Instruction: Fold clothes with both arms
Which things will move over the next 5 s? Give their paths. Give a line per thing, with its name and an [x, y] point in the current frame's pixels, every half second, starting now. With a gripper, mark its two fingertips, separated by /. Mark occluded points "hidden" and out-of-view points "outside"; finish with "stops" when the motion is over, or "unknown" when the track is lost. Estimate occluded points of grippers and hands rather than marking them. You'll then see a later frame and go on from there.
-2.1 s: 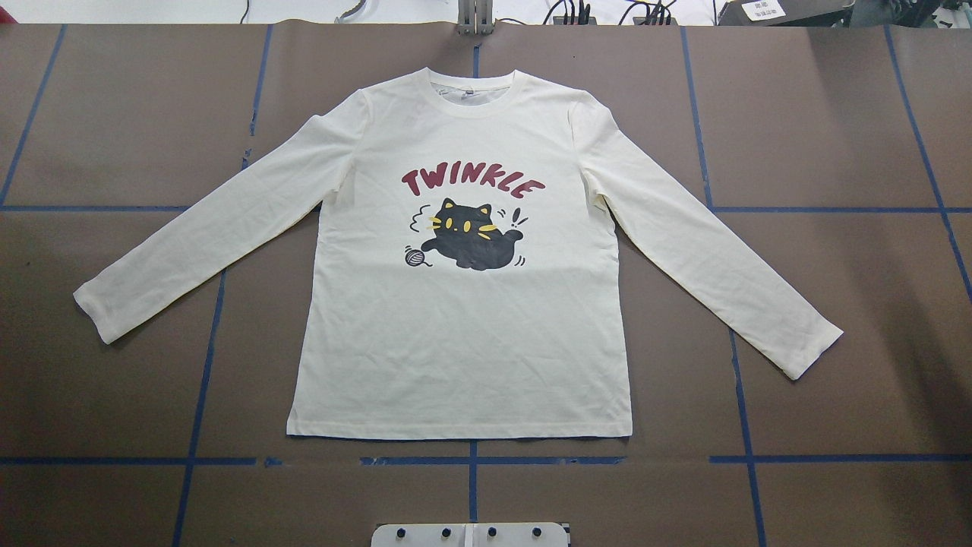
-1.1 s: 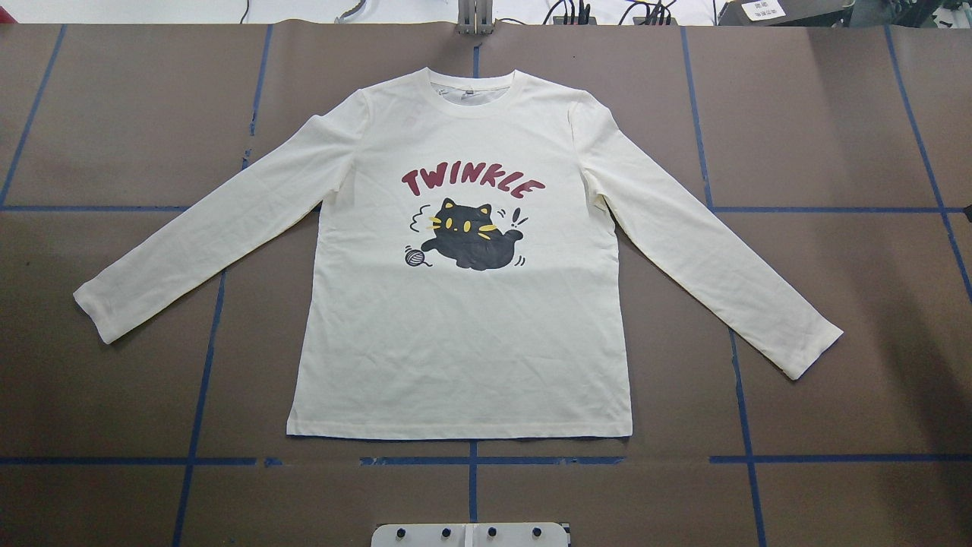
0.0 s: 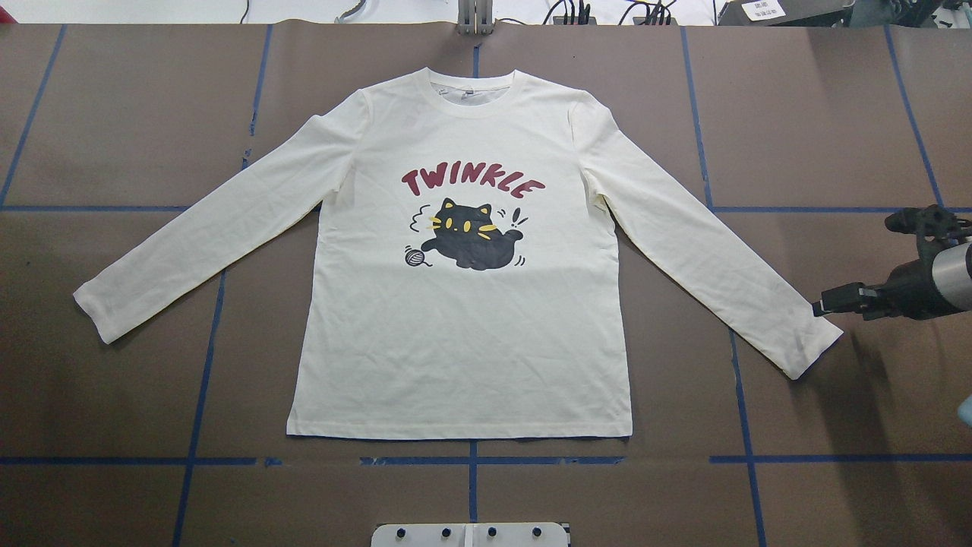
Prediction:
white long-sleeve shirt: [465, 260] [465, 260] [463, 260] [458, 258] [444, 255] [436, 257] stops
robot's left gripper: outside outside outside outside outside outside outside outside/[16, 230] [25, 260]/[73, 266] [48, 281]/[85, 285] [57, 284]/[89, 288]
robot's right gripper: [806, 313]/[851, 318] [816, 325]/[847, 330] [832, 335]/[833, 335] [723, 268]/[723, 268] [539, 120]/[539, 120] [342, 136]/[342, 136] [282, 181]/[300, 185] [260, 145]/[323, 171] [430, 154]/[485, 184] [509, 166]/[562, 197] [513, 170]/[566, 200]

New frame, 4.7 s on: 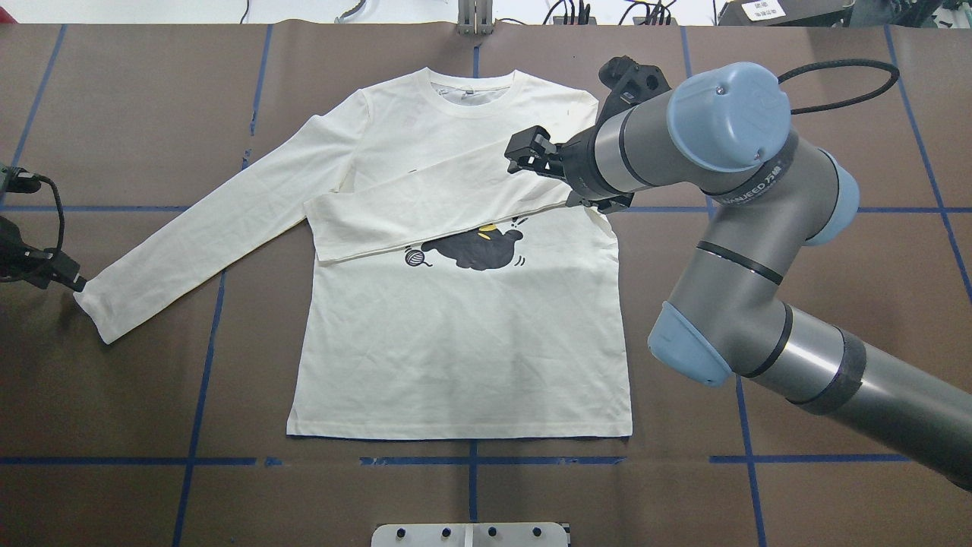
white long-sleeve shirt: [434, 260] [434, 260] [434, 260] [434, 260] [434, 260] [434, 260] [435, 260] [438, 259] [445, 259] [460, 263] [465, 266]
robot's left gripper: [51, 285]/[84, 288] [65, 285]/[96, 288] [81, 290]/[98, 292] [91, 290]/[91, 290] [65, 288]/[87, 291] [63, 288]/[93, 292] [70, 292]/[95, 296] [99, 296]/[100, 296] [189, 254]/[190, 254] [468, 203]/[469, 203] [580, 209]/[581, 208]
robot's right gripper: [513, 168]/[566, 198] [513, 171]/[567, 201] [512, 173]/[565, 203] [510, 172]/[564, 202] [511, 170]/[565, 200] [512, 168]/[566, 199] [514, 168]/[568, 199] [519, 170]/[572, 201] [589, 140]/[642, 172] [728, 128]/[781, 153] [747, 133]/[800, 157]

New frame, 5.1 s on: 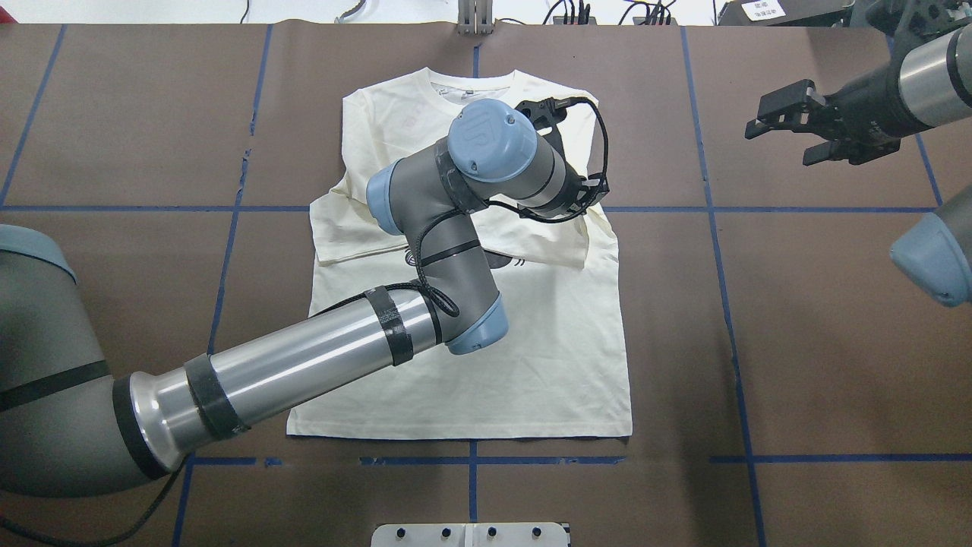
robot's left gripper: [575, 209]/[580, 207] [460, 203]/[502, 185] [359, 224]/[400, 210] [351, 231]/[394, 216] [351, 231]/[396, 216] [351, 231]/[396, 215] [326, 254]/[373, 231] [284, 344]/[330, 323] [275, 393]/[321, 374] [278, 407]/[318, 391] [282, 429]/[317, 415]
robot's right gripper: [741, 138]/[795, 161] [653, 217]/[706, 242] [568, 352]/[619, 378] [576, 417]/[620, 439] [605, 420]/[647, 440] [621, 426]/[639, 435] [621, 432]/[621, 432] stops

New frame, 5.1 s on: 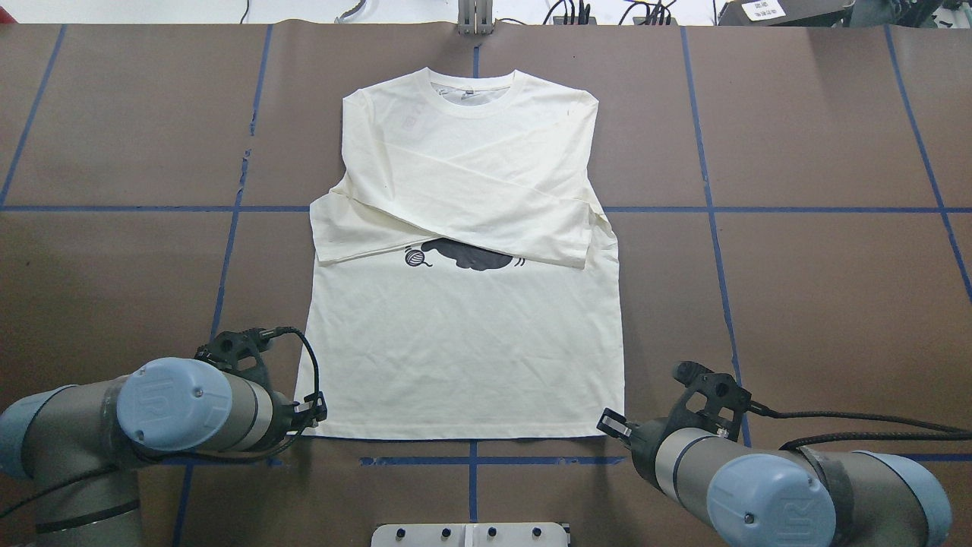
white long-sleeve shirt: [465, 266] [465, 266] [465, 266] [465, 266] [465, 266] [464, 278] [463, 297] [463, 276] [461, 233] [458, 212] [455, 210]
robot's left gripper: [282, 431]/[316, 419] [281, 433]/[312, 422] [281, 435]/[310, 424] [283, 435]/[309, 426] [295, 432]/[299, 430] [295, 444]/[296, 444] [297, 497]/[297, 497] [321, 369]/[321, 369] [308, 221]/[308, 221] [306, 171]/[306, 171] [308, 158]/[310, 157]
robot's right gripper: [619, 426]/[619, 427] [620, 426]/[621, 426] [623, 425]/[623, 425] [623, 424]/[623, 424] [623, 424]/[624, 424] [629, 428]/[629, 428] [653, 467]/[653, 467] [612, 343]/[612, 343] [619, 206]/[619, 207] [597, 138]/[597, 139] [582, 123]/[584, 123]

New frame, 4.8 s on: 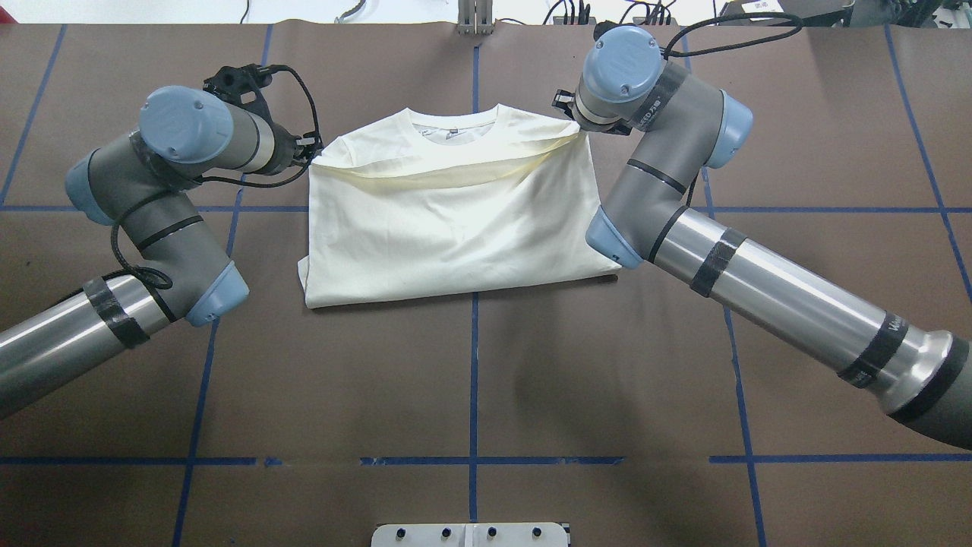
white long-sleeve shirt: [456, 210] [454, 210] [454, 210] [454, 210] [462, 223] [482, 258] [502, 292] [520, 330] [535, 374] [544, 400] [544, 400]
robot's left gripper: [306, 161]/[307, 161] [312, 151]/[326, 146] [320, 137]/[342, 130] [321, 128]/[343, 120] [319, 129]/[341, 121] [318, 130]/[339, 122] [326, 127]/[345, 120] [361, 147]/[381, 140] [340, 188]/[369, 169] [330, 270]/[365, 241] [359, 346]/[395, 320]
robot's right gripper: [585, 125]/[586, 125] [571, 138]/[581, 141] [597, 219]/[623, 231] [602, 245]/[628, 262] [599, 259]/[621, 275] [611, 271]/[612, 271] [618, 349]/[619, 350] [621, 528]/[622, 529] outside [631, 313]/[679, 355] [609, 241]/[654, 280]

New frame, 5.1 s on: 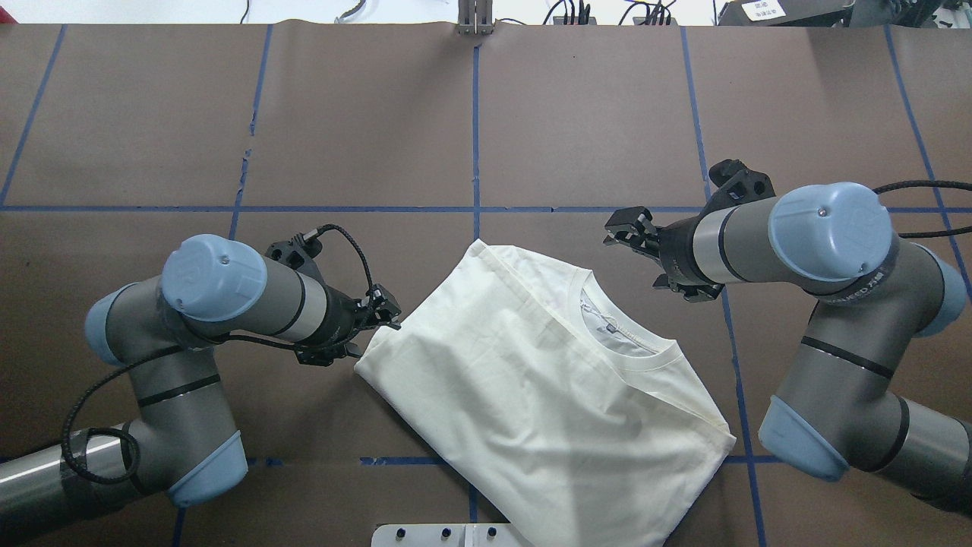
white long-sleeve shirt: [544, 400] [544, 400] [537, 395] [518, 380] [490, 320] [473, 294] stops
robot's left gripper: [363, 354]/[399, 329] [361, 374]/[396, 351] [359, 378]/[382, 363] [349, 342]/[354, 340] [369, 200]/[374, 198] [393, 147]/[402, 141] [365, 175]/[392, 158] [347, 185]/[375, 168] stops
robot's right gripper: [607, 241]/[652, 280] [603, 245]/[649, 283] [601, 243]/[647, 281] [594, 246]/[639, 282] [559, 259]/[606, 293] [535, 274]/[584, 308] [523, 350]/[572, 376] [540, 390]/[575, 406] [549, 397]/[576, 410] [560, 407]/[561, 407] [555, 411]/[556, 412]

